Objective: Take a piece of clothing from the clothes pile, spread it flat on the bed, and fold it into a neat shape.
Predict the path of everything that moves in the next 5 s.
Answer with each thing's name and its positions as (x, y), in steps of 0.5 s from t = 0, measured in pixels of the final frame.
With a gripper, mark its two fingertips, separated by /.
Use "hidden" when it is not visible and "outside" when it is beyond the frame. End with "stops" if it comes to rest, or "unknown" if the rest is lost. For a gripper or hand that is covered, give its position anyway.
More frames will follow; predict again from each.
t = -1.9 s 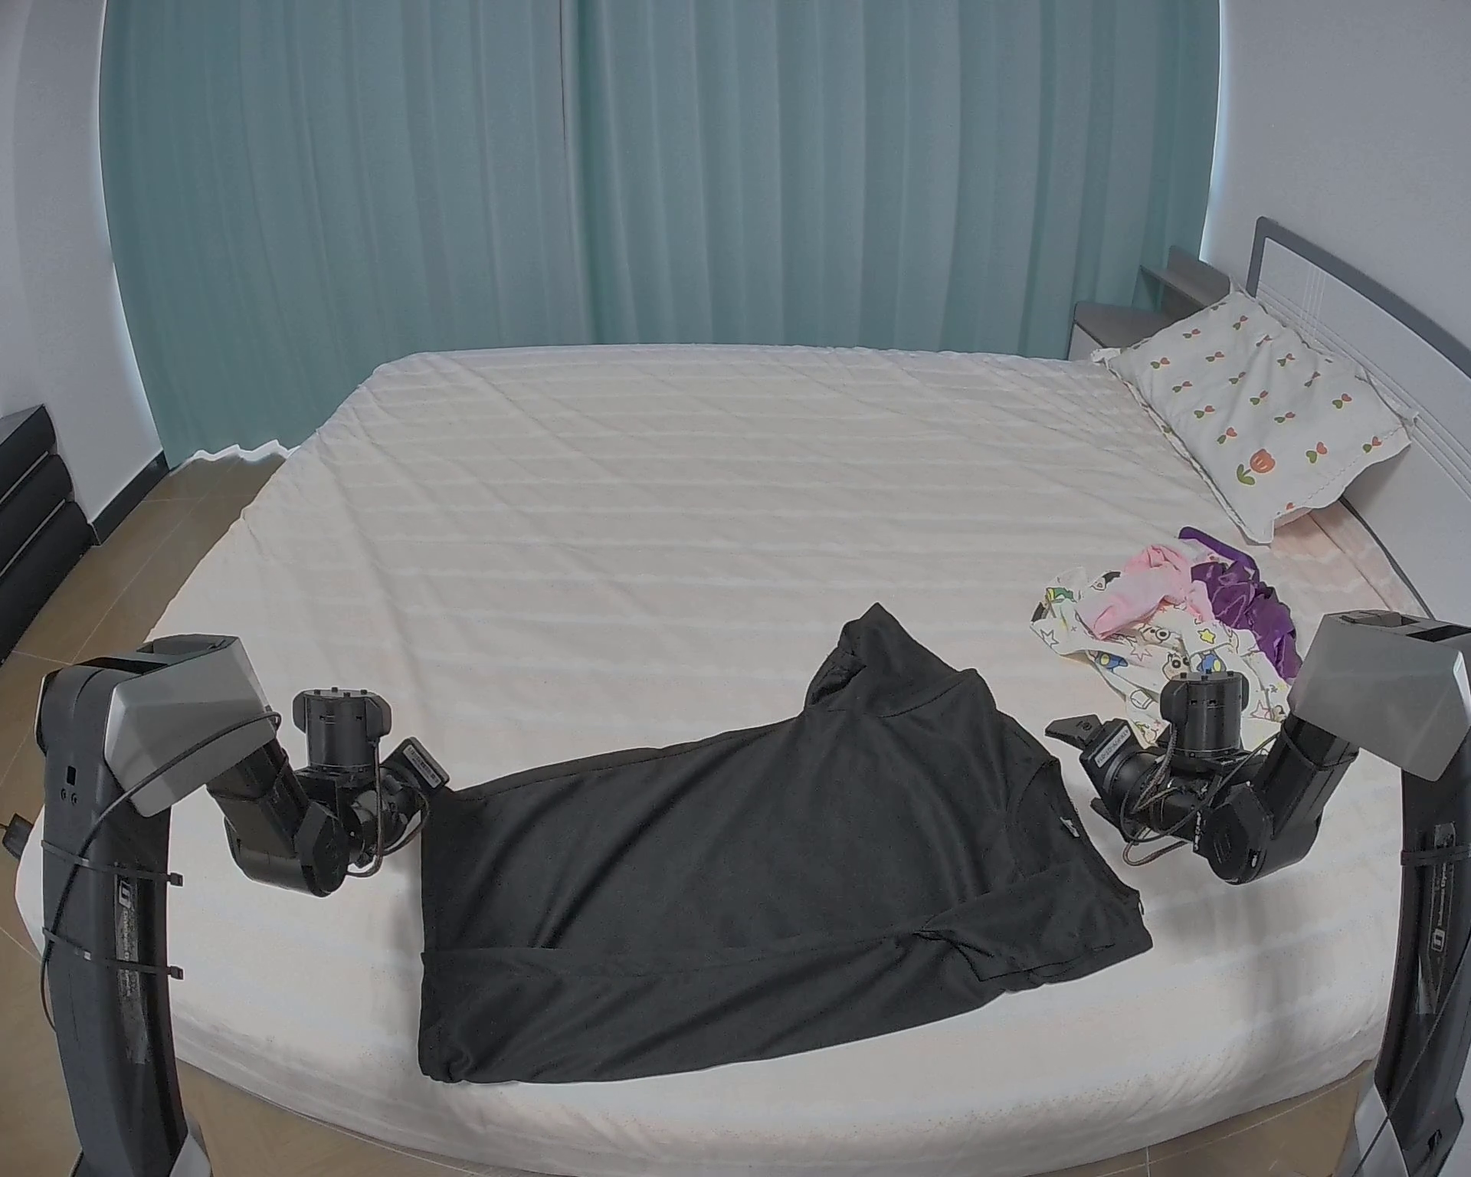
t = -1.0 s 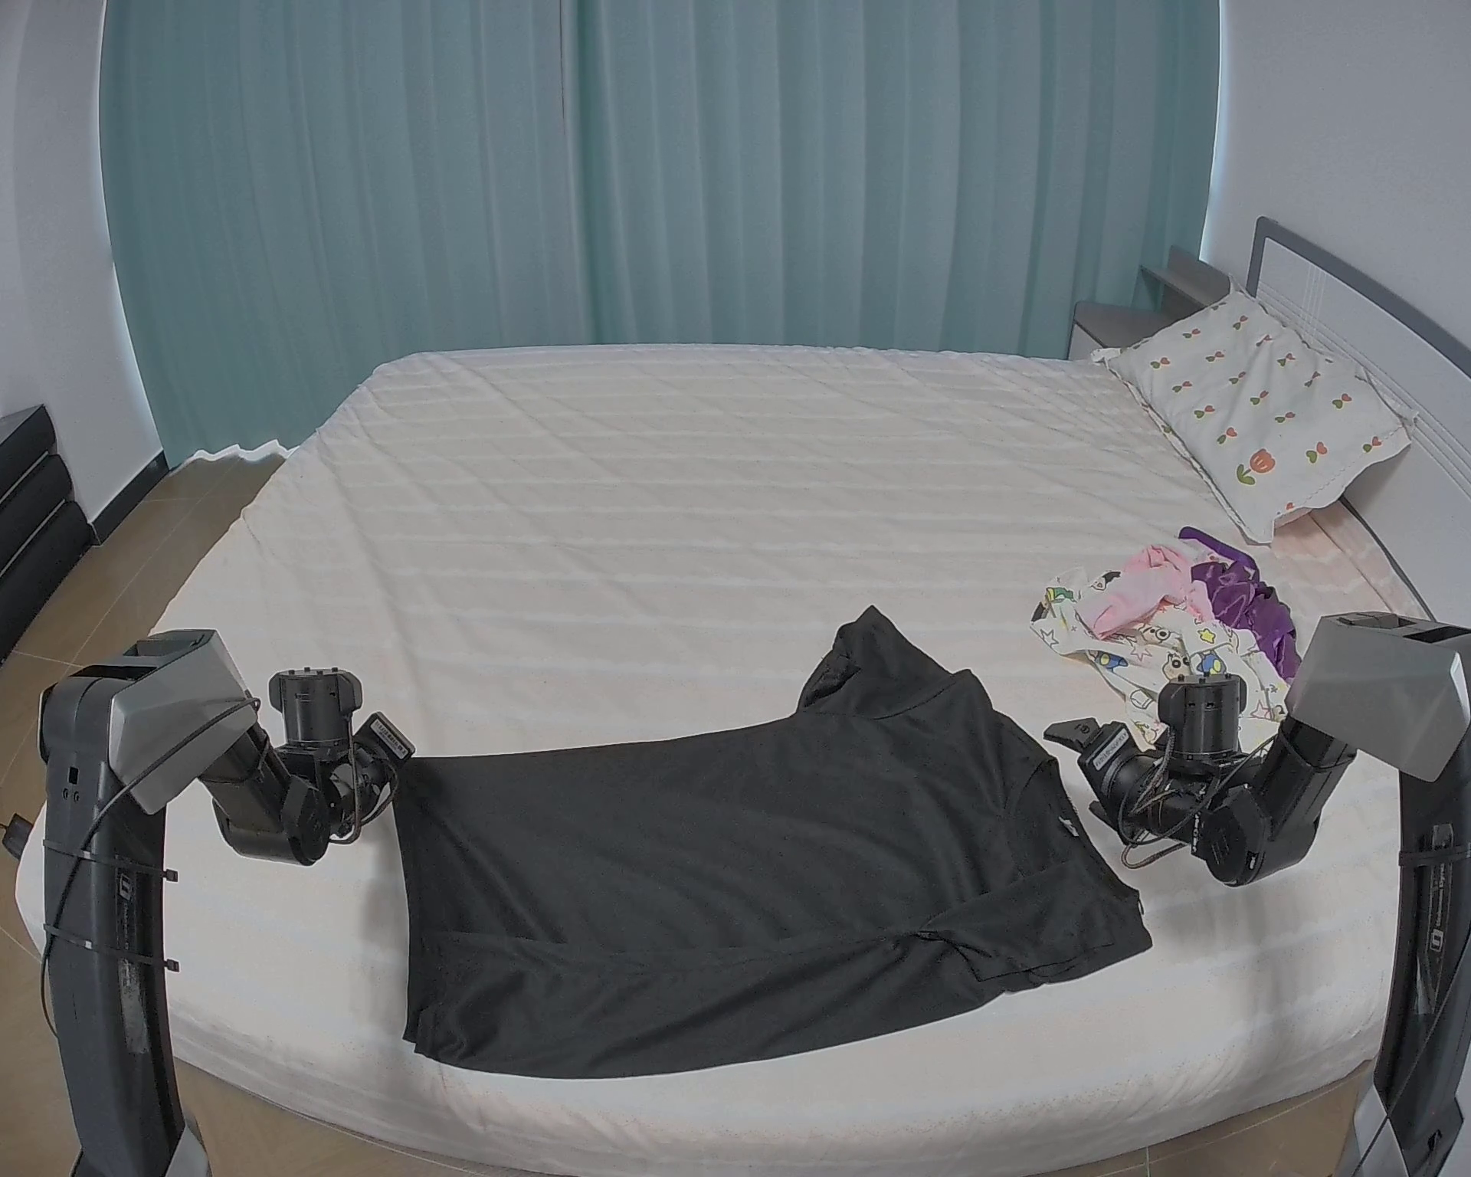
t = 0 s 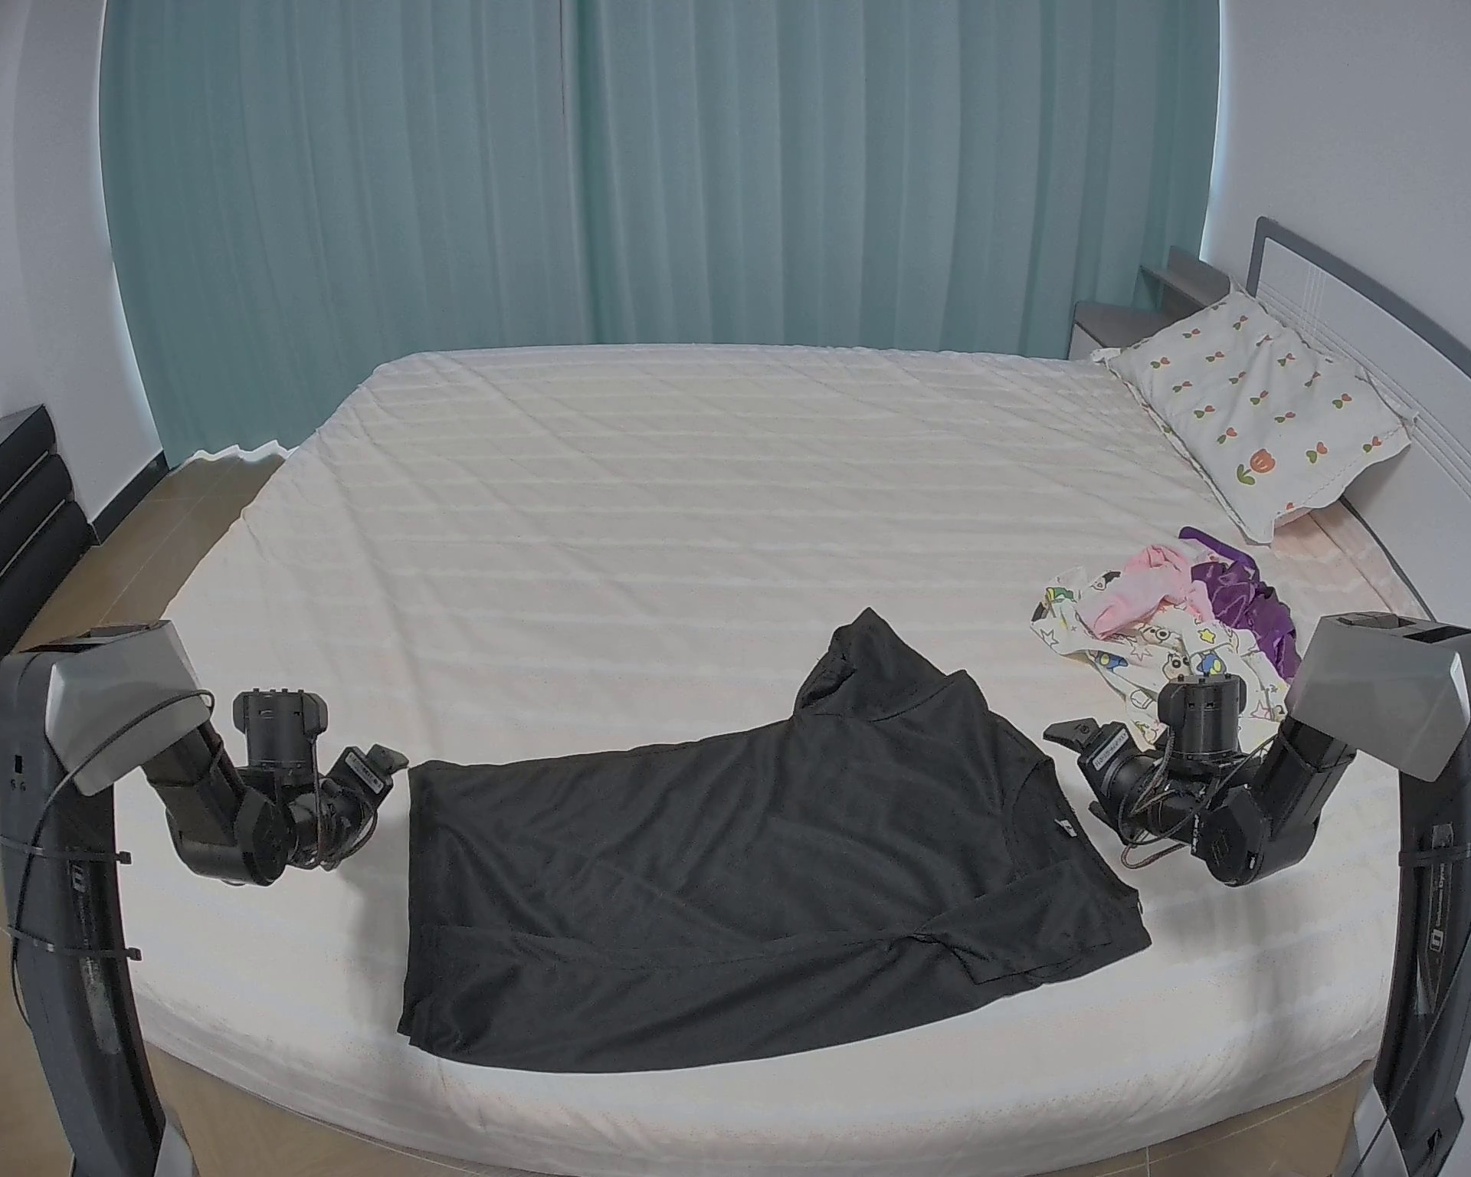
robot's left gripper: (352, 832)/(402, 763) (393, 901)/(452, 835) (411, 929)/(482, 879) (414, 939)/(474, 906) (423, 937)/(427, 935) (402, 914)/(406, 910) (397, 916)/(401, 913) (398, 918)/(401, 915) (397, 917)/(401, 915) (391, 919)/(395, 916) (391, 931)/(395, 928)
robot's right gripper: (1051, 732)/(1093, 803) (1050, 734)/(1092, 805) (1048, 739)/(1090, 809) (1046, 739)/(1089, 809) (1047, 738)/(1091, 807) (1046, 728)/(1094, 790) (1007, 813)/(1072, 833) (1021, 856)/(1086, 860) (1037, 885)/(1055, 883) (1060, 856)/(1063, 856) (1049, 827)/(1053, 827)

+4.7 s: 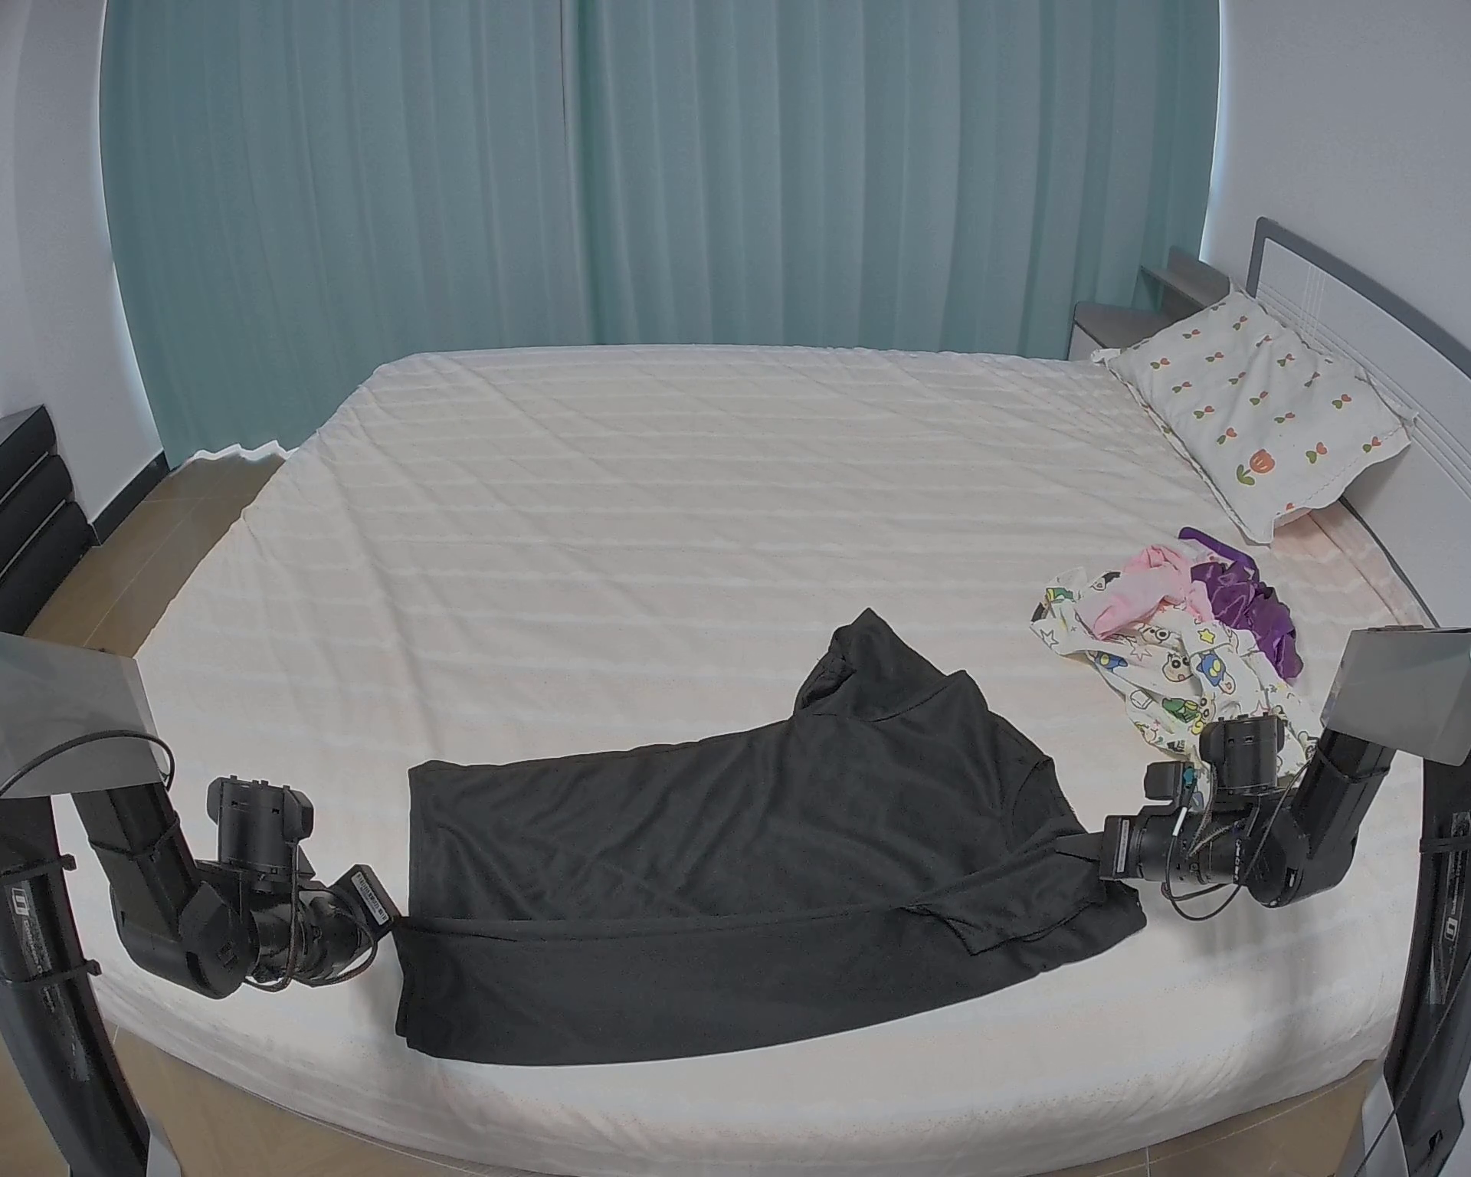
robot's left gripper: (389, 922)/(393, 919) (392, 935)/(396, 932) (388, 939)/(392, 936) (388, 948)/(401, 939) (362, 966)/(436, 915) (370, 933)/(428, 865) stops
robot's right gripper: (1060, 841)/(1063, 841) (1040, 818)/(1044, 818) (1031, 811)/(1035, 811) (1021, 820)/(1028, 820) (1013, 772)/(1074, 796) (1009, 811)/(1069, 869) (985, 842)/(1051, 897) (1016, 877)/(1023, 883) (1033, 874)/(1037, 878) (1033, 904)/(1054, 918) (1008, 837)/(1080, 884)

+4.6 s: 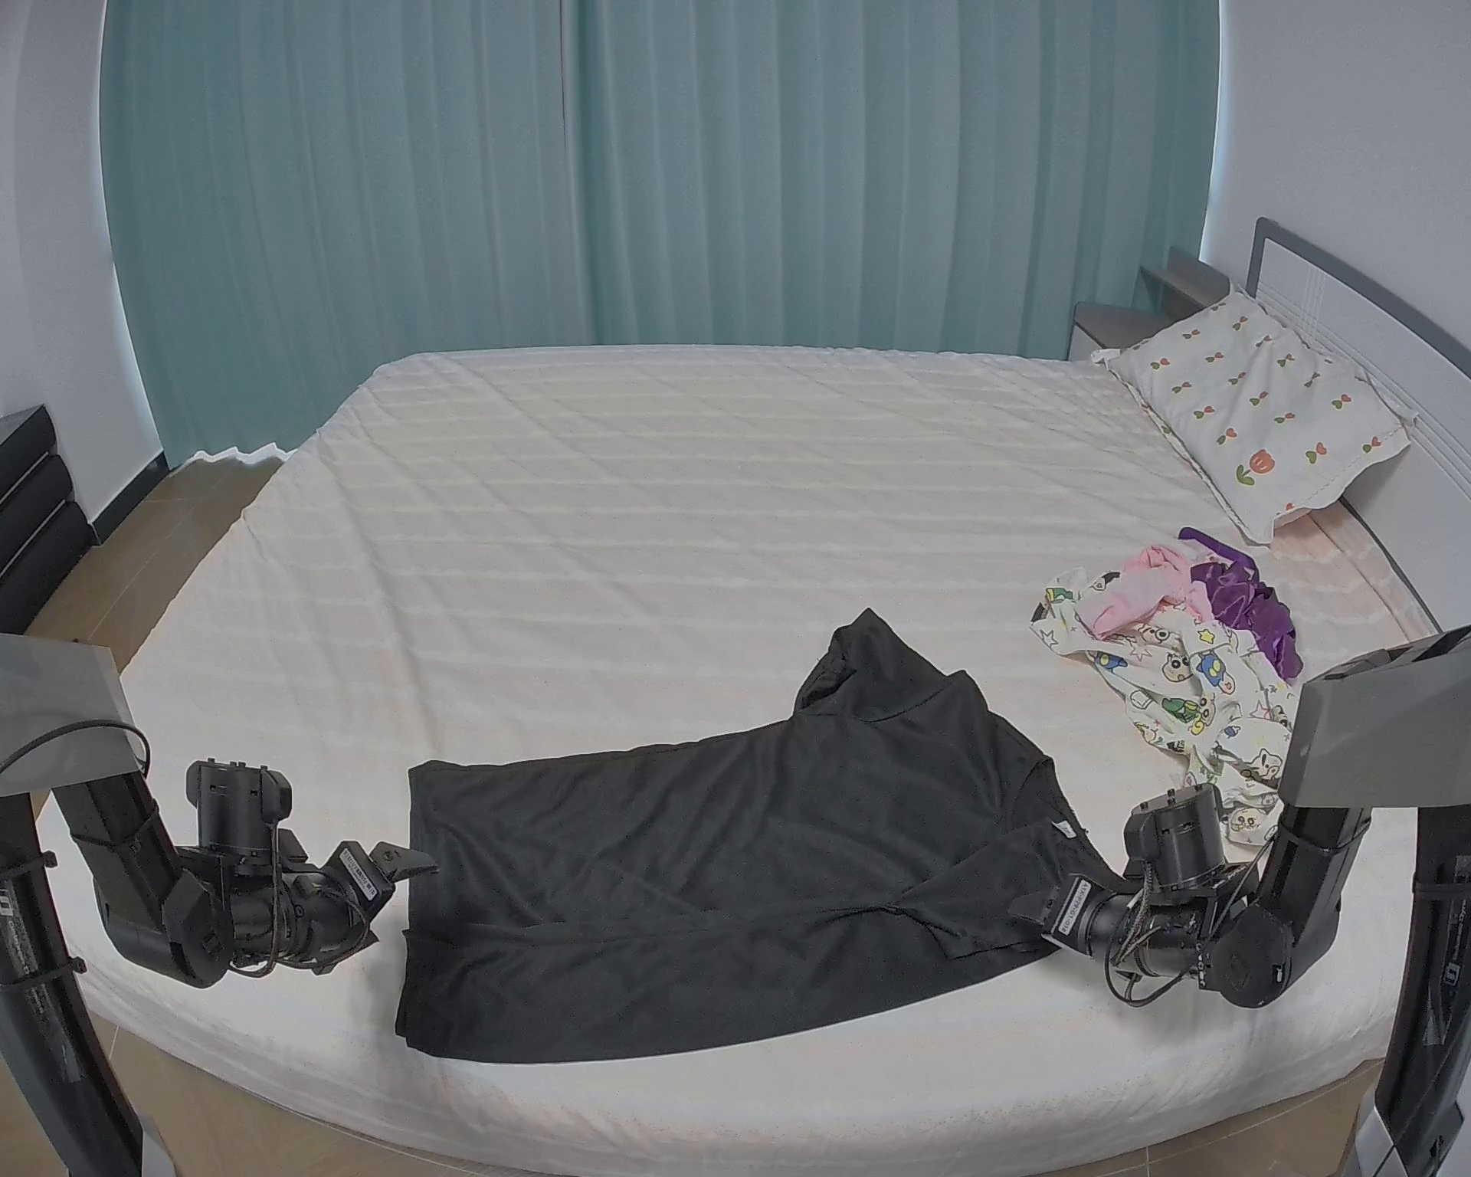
black t-shirt: (758, 867) (757, 880) (755, 894) (754, 908) (717, 910) stops
robot's left gripper: (373, 934)/(431, 866) (371, 929)/(429, 859) (367, 917)/(423, 846) (376, 912)/(428, 833) (367, 893)/(416, 814) (324, 842)/(380, 778) (350, 850)/(411, 796) (367, 839)/(392, 820) (374, 830)/(378, 827) stops
robot's right gripper: (1018, 904)/(1072, 935) (1004, 806)/(1074, 855) (983, 731)/(1044, 793) (987, 747)/(1046, 808) (987, 749)/(1045, 809) (983, 750)/(1042, 811) (977, 760)/(1037, 820) (969, 768)/(1032, 826) (933, 715)/(1008, 750) (878, 679)/(955, 698) (877, 703)/(923, 715)

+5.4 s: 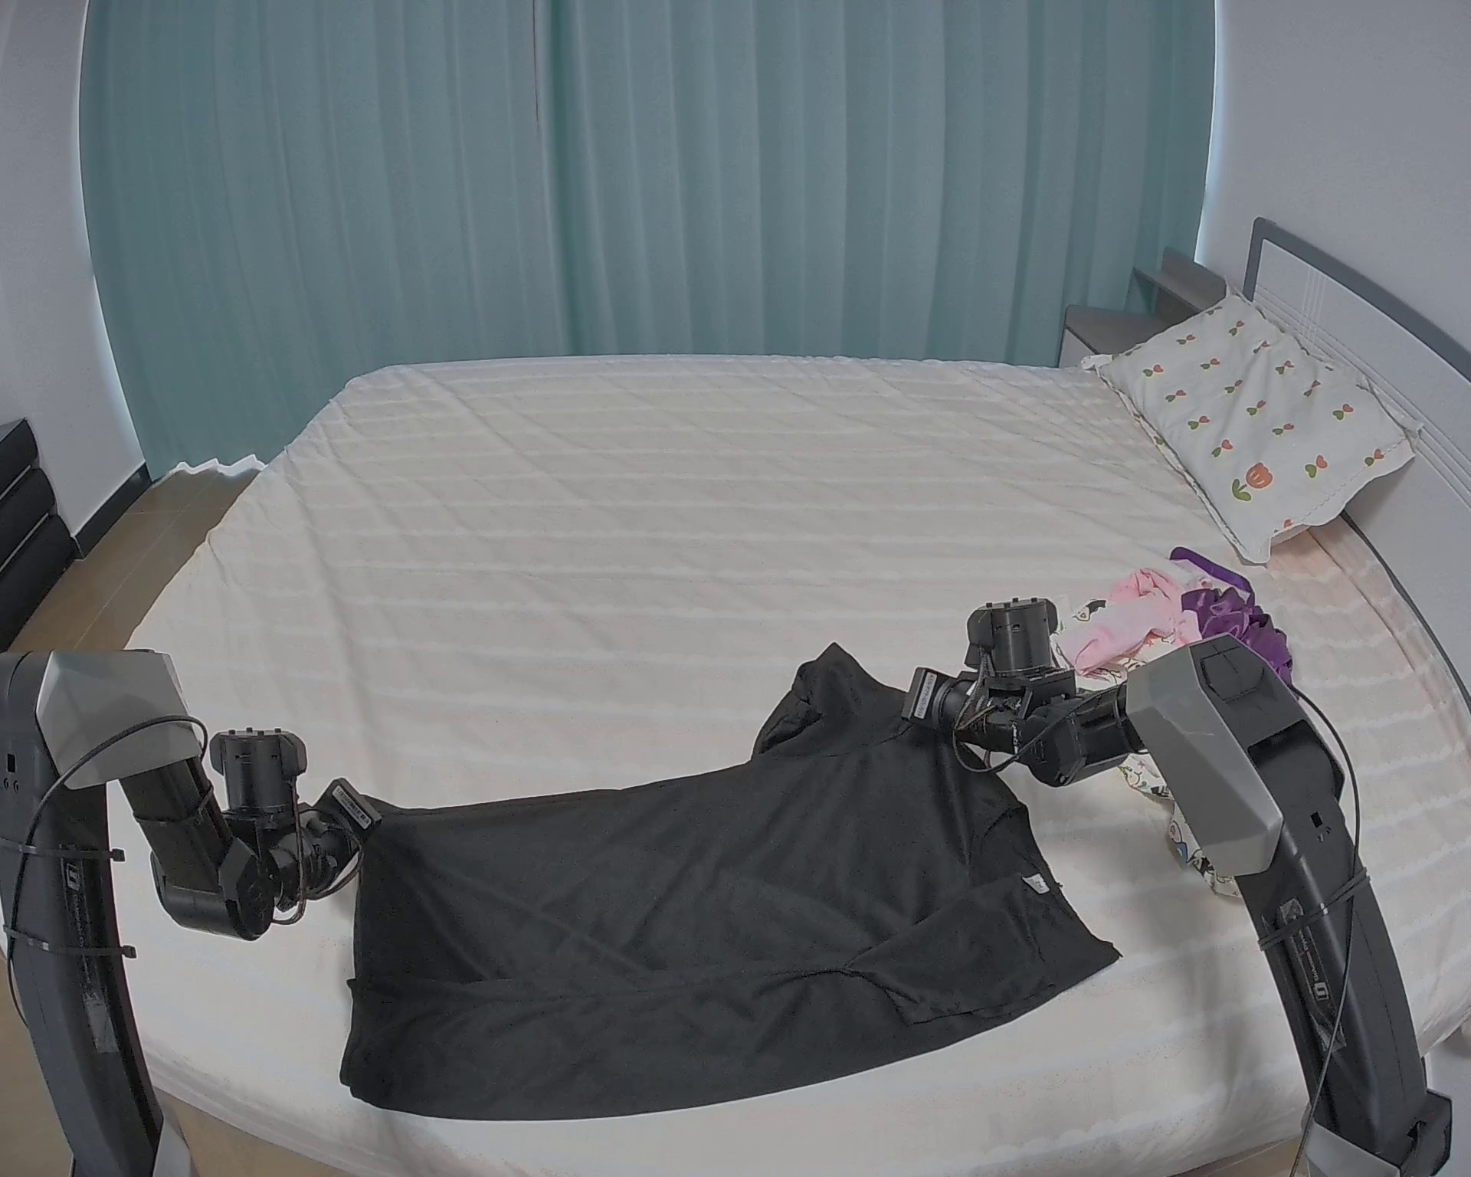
black t-shirt: (713, 915) (708, 908) (706, 904) (709, 918) (715, 942) (721, 965) stops
robot's left gripper: (364, 824)/(367, 821) (347, 809)/(350, 805) (340, 802)/(343, 799) (325, 800)/(328, 796) (323, 833)/(326, 830) (339, 911)/(342, 908) (333, 974)/(379, 945) (290, 944)/(341, 874) (308, 913)/(335, 823) (311, 929)/(339, 840) (317, 943)/(346, 855)
robot's right gripper: (913, 697)/(917, 699) (926, 669)/(931, 670) (930, 669)/(935, 671) (934, 673)/(938, 675) (955, 701)/(960, 703) (979, 782)/(983, 782) (961, 838)/(1017, 840) (958, 771)/(1026, 784) (903, 813)/(977, 819) (957, 840)/(961, 840) (992, 862)/(996, 862)

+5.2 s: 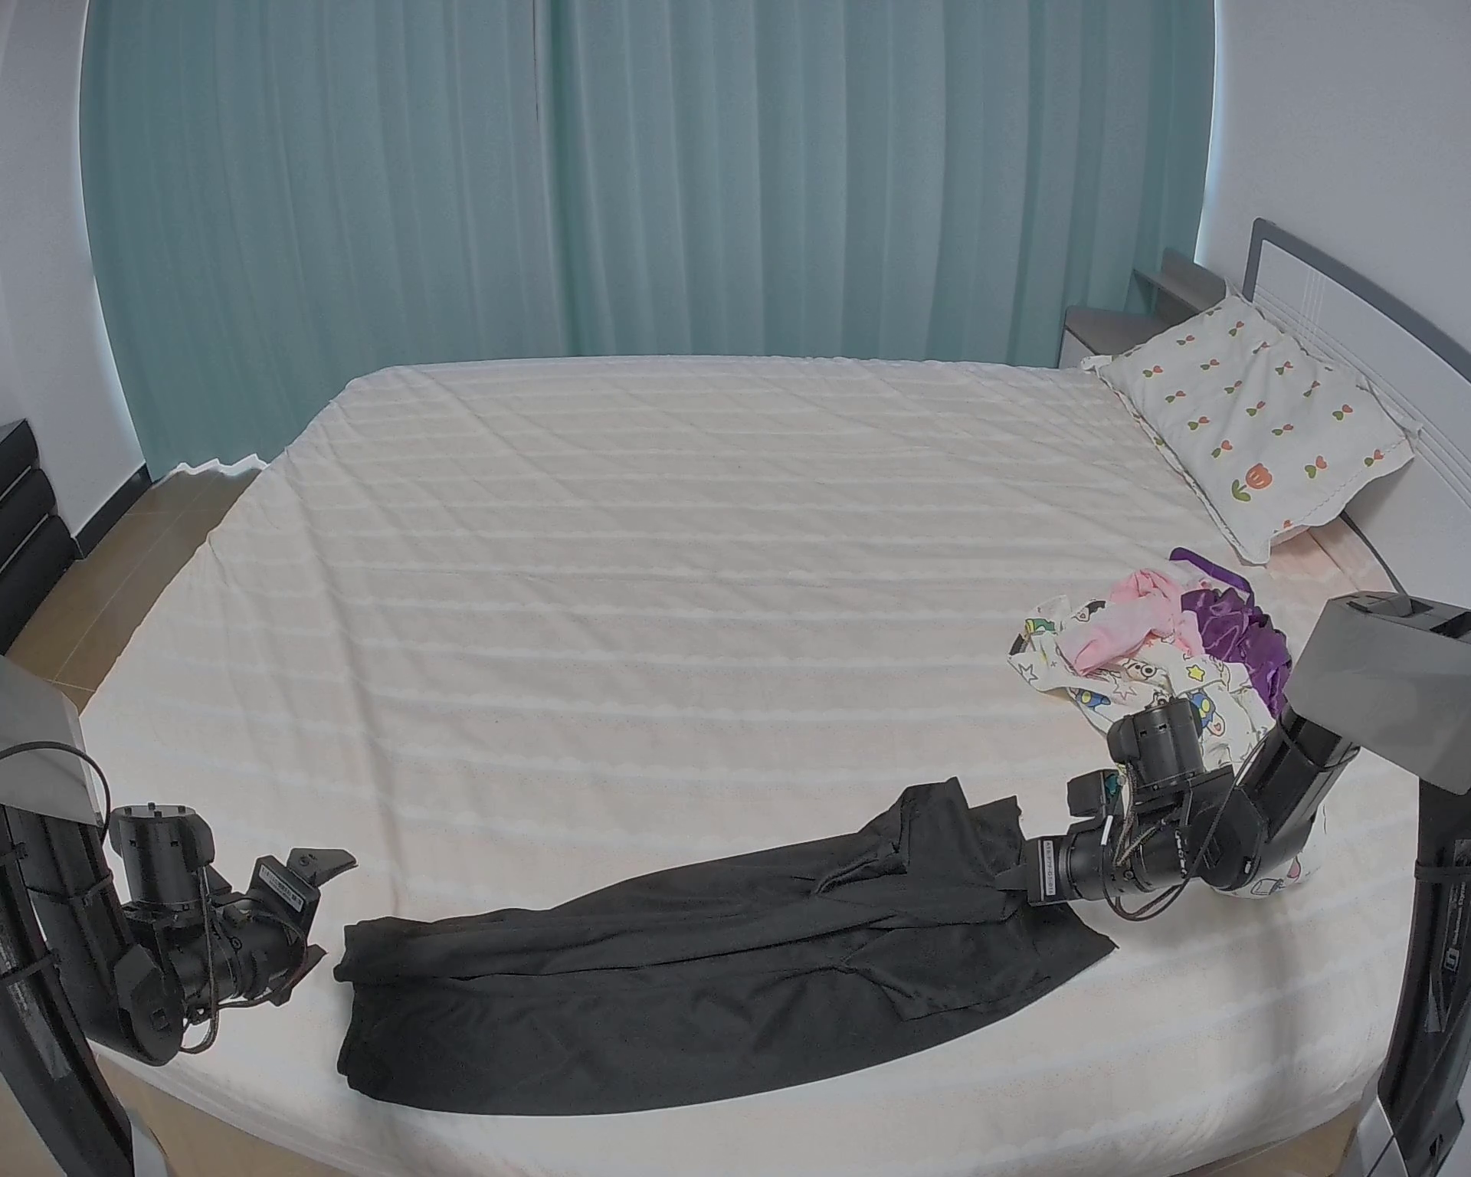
black t-shirt: (729, 975) (729, 975) (728, 965) (726, 917) (726, 839) (726, 828) (726, 825) (727, 830) (728, 851) (730, 872) (731, 880)
robot's left gripper: (319, 948)/(349, 860) (330, 959)/(362, 872) (338, 972)/(373, 887) (341, 982)/(376, 897) (339, 983)/(375, 898) (338, 978)/(374, 893) (338, 922)/(371, 836) (344, 834)/(389, 761) (353, 832)/(394, 754) (360, 845)/(413, 781) (368, 852)/(416, 802)
robot's right gripper: (999, 878)/(1003, 877) (966, 858)/(1041, 869) (999, 784)/(1059, 841) (1010, 814)/(1063, 878) (1013, 807)/(1065, 871) (1014, 803)/(1063, 869) (1014, 806)/(1063, 871) (1008, 812)/(1058, 876) (1000, 824)/(1051, 886) stops

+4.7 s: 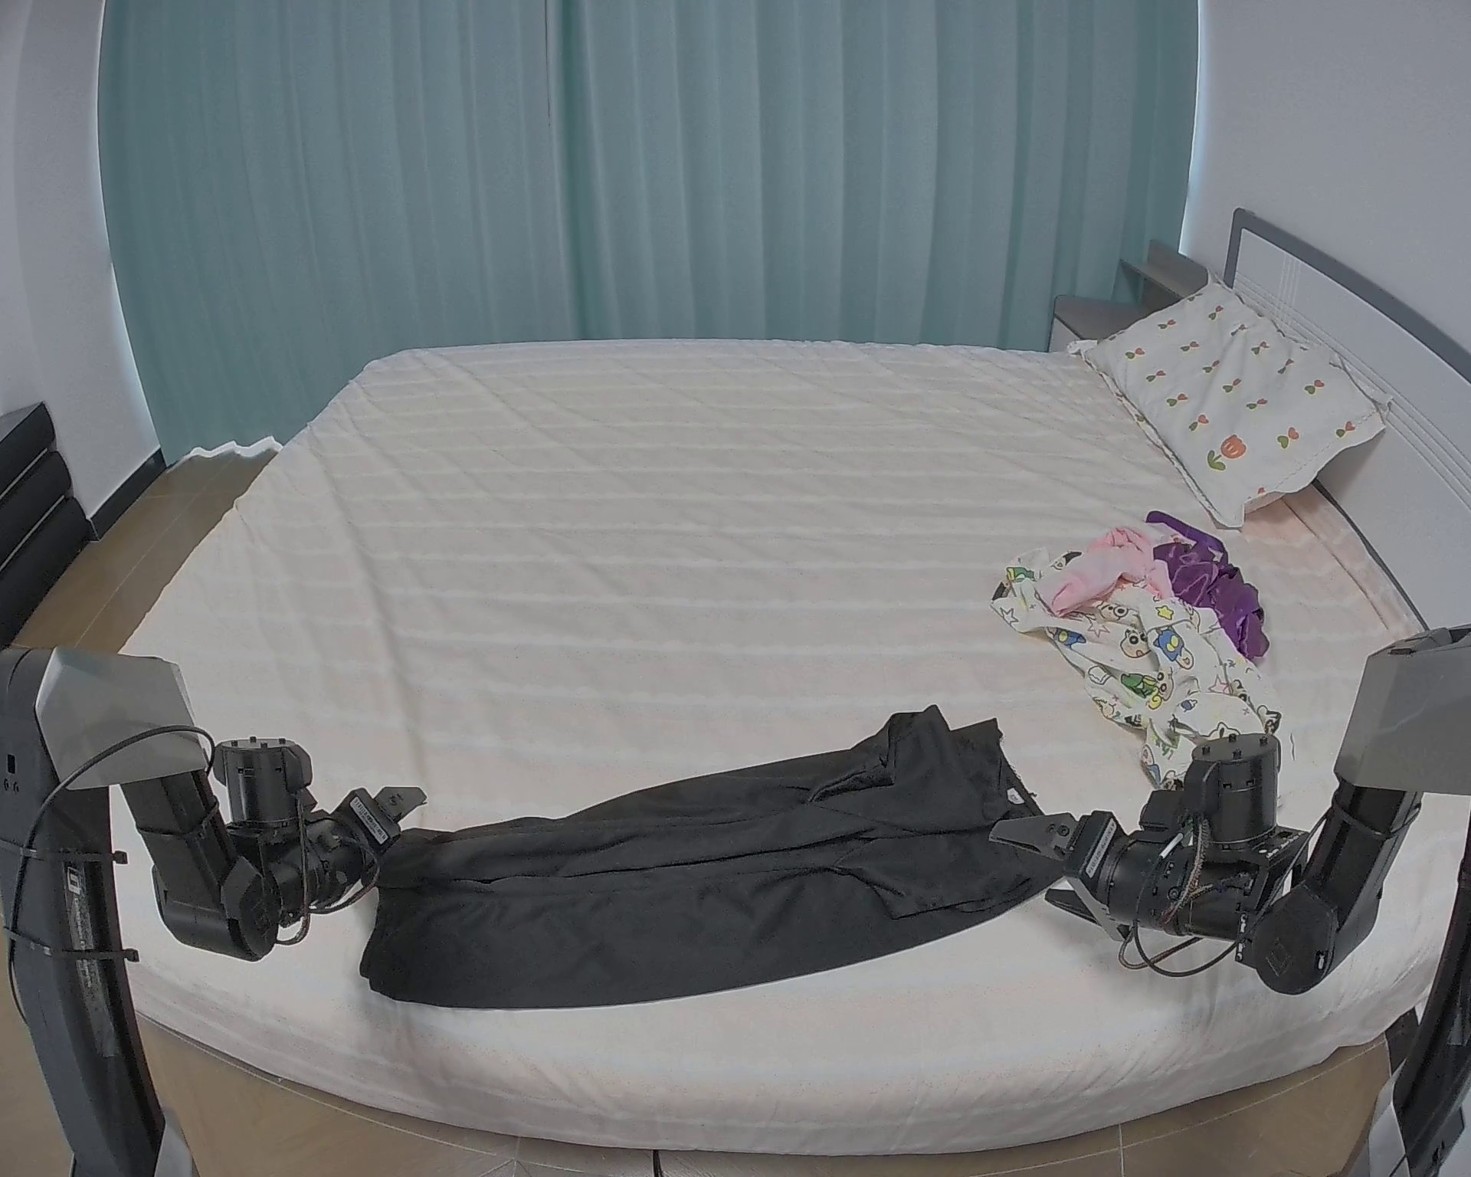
robot's left gripper: (364, 855)/(419, 796) (374, 830)/(383, 821) (366, 815)/(368, 811) (355, 792)/(358, 788) stops
robot's right gripper: (997, 829)/(1049, 890) (997, 830)/(1049, 891) (997, 829)/(1049, 891) (997, 829)/(1048, 891) (993, 793)/(1042, 855) (933, 709)/(995, 762) (829, 728)/(905, 771) (796, 712)/(870, 750) (795, 666)/(863, 706) (886, 682)/(960, 714) (895, 710)/(970, 733)

